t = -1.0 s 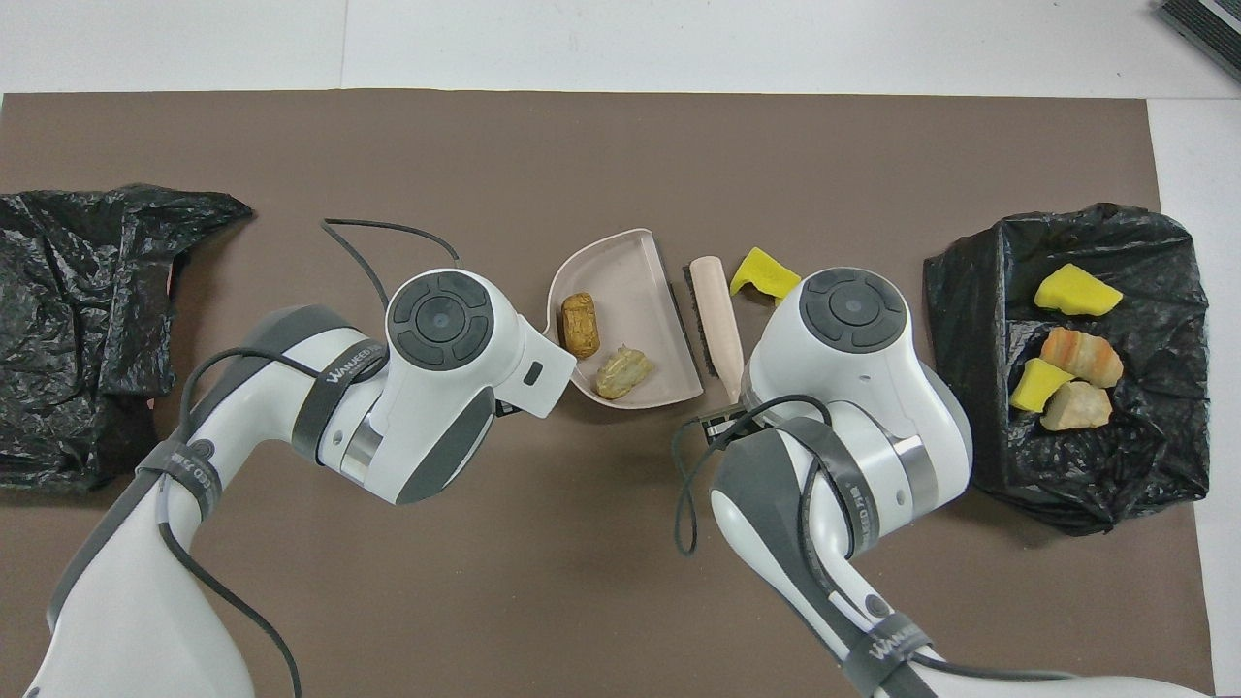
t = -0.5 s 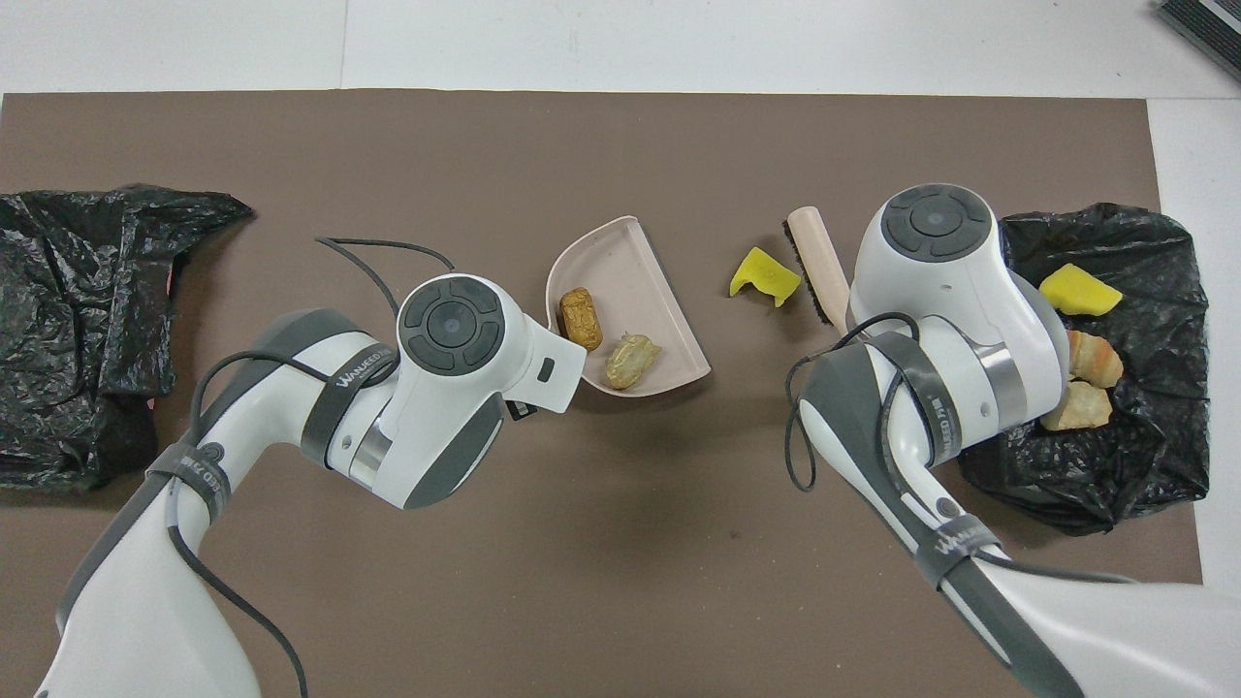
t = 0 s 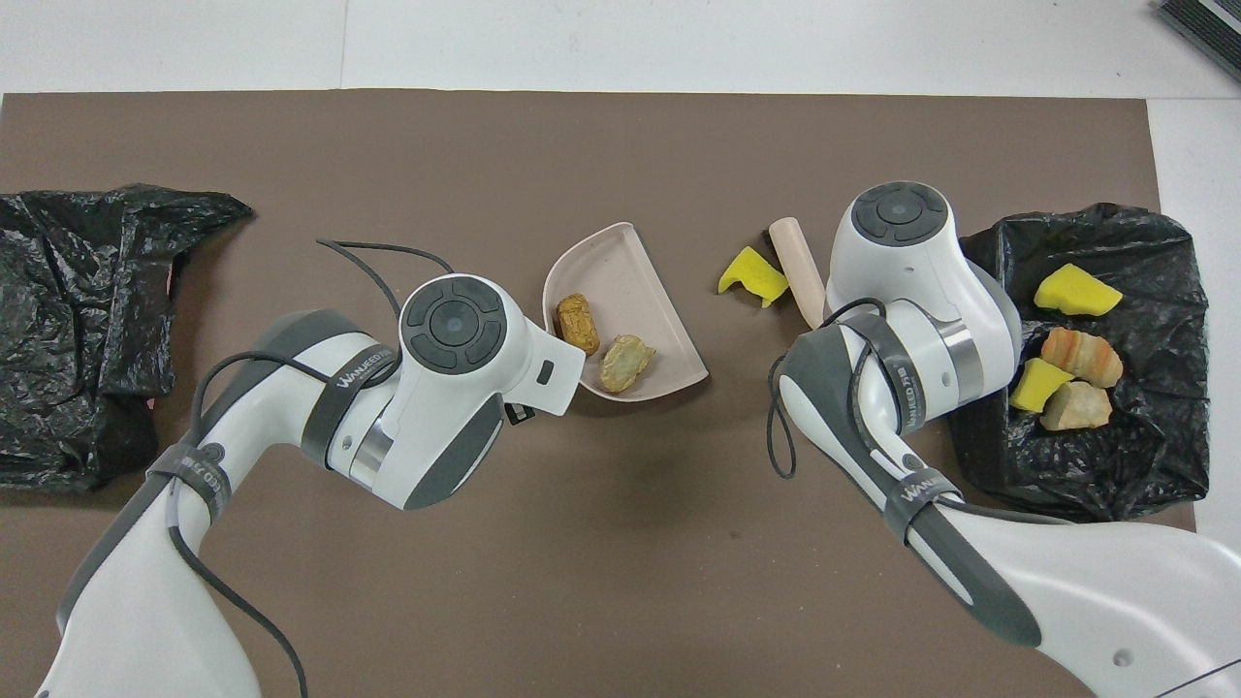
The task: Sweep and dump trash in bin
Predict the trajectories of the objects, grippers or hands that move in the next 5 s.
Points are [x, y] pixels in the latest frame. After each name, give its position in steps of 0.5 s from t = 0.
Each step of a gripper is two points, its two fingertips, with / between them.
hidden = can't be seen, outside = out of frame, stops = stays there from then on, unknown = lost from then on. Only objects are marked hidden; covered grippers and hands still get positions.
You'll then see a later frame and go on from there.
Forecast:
beige dustpan: [609, 320] [603, 332] [565, 326] [437, 292] [268, 289] [108, 322] [0, 360] [2, 341] hidden hidden [107, 309]
beige hand brush: [818, 322] [735, 342] [720, 351] [682, 402] [598, 487] [567, 543] [574, 557] [572, 557] [576, 518] [591, 506] [591, 506]
yellow sponge piece: [752, 275] [661, 296] [591, 299] [459, 265] [291, 262] [134, 295] [10, 332] [3, 309] [50, 277] [50, 277] hidden
brown nugget: [576, 322] [573, 335] [535, 328] [402, 292] [232, 286] [114, 301] hidden hidden [14, 308] [14, 308] hidden
pale food chunk: [624, 363] [617, 375] [574, 371] [436, 338] [265, 341] [109, 375] [3, 407] [7, 388] [44, 342] [45, 341] hidden
robot's left gripper: [512, 379]/[502, 356] [507, 389]/[499, 366] [467, 371]/[461, 347] [306, 325]/[302, 299] [124, 314]/[122, 286] outside outside outside outside outside outside
robot's right gripper: [858, 376]/[839, 383] [728, 428]/[710, 434] [766, 407]/[746, 413] [711, 465]/[690, 469] [611, 583]/[589, 585] [579, 627]/[557, 627] [592, 637]/[571, 638] [588, 638]/[567, 639] [586, 595]/[561, 595] [614, 554]/[554, 555] [675, 495]/[596, 484]

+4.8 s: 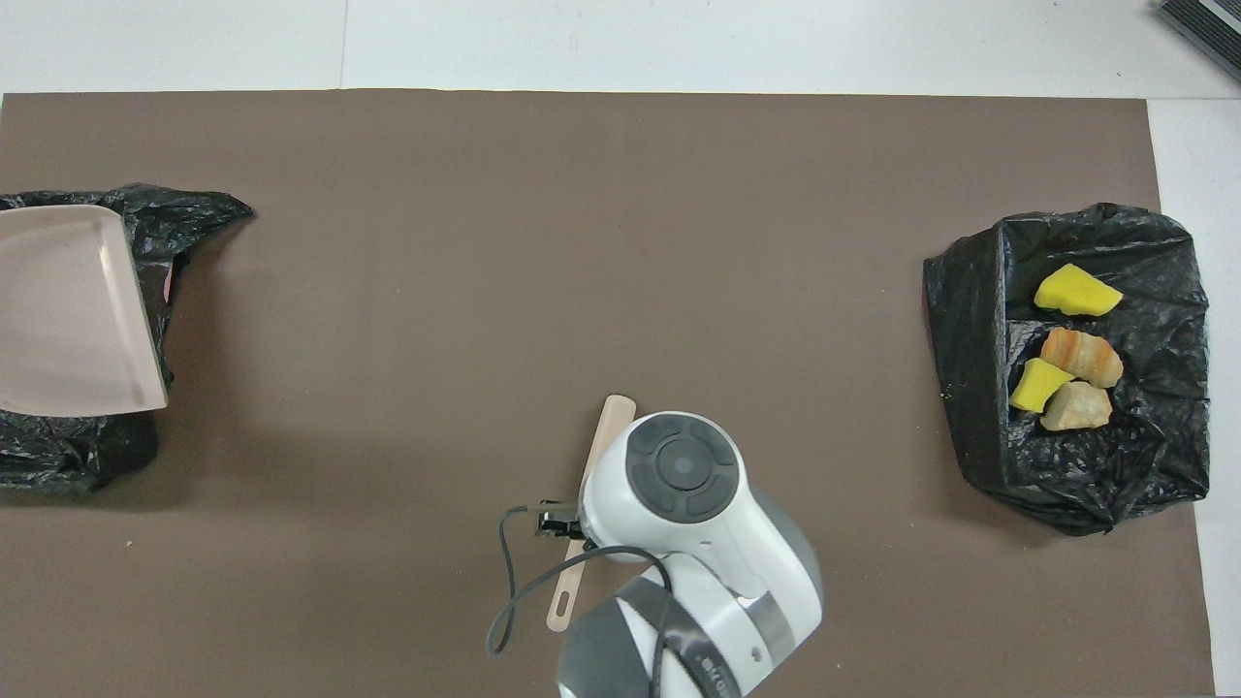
beige dustpan: [50, 312] [207, 303] [372, 269] [499, 246] [540, 245] [553, 251] [566, 256] stops
robot's left gripper: outside [74, 382]/[56, 355] [310, 398]/[282, 382] [482, 366]/[454, 359] [550, 346]/[526, 342] [552, 348]/[528, 344] [561, 349]/[528, 345] [529, 326]/[455, 322] [371, 294]/[288, 286] [210, 321]/[121, 297] [150, 321]/[48, 308]
robot's right gripper: [631, 535]/[564, 532] [753, 429]/[674, 405] [920, 345]/[835, 318] [1078, 299]/[974, 286] [1114, 278]/[1008, 271] [1118, 299]/[1013, 292] [1128, 305]/[1023, 297] [1165, 296]/[1056, 285] [1183, 312]/[1073, 298] stops

